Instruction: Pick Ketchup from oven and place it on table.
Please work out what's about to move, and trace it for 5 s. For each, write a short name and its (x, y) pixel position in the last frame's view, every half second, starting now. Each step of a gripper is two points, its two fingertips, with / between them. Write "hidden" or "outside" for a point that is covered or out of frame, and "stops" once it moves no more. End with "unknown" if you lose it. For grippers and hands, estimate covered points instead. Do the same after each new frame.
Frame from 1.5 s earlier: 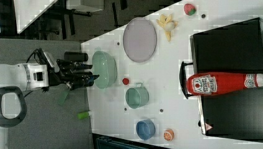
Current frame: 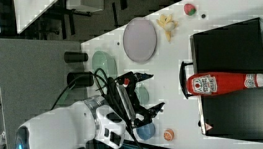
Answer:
red ketchup bottle: (222, 83) (222, 83) (219, 79) (206, 76) (191, 77) (172, 80) (154, 84) (153, 85) (163, 84) (162, 83) (161, 81)
black robot gripper: (154, 75)/(165, 103) (184, 71)/(192, 98) (195, 74)/(199, 99) (190, 73)/(193, 94) (180, 74)/(182, 92) (163, 77)/(166, 92) (146, 81)/(149, 92) (148, 82)/(150, 92) (155, 81)/(157, 92) (124, 77)/(129, 93) (94, 74)/(101, 94)

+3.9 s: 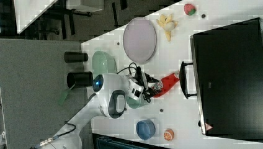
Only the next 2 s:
red ketchup bottle: (164, 85) (162, 83) (161, 81) stops
black robot gripper: (160, 81)/(161, 91) (129, 78)/(133, 93) (99, 74)/(105, 94) (74, 71)/(82, 95) (89, 69)/(95, 91)

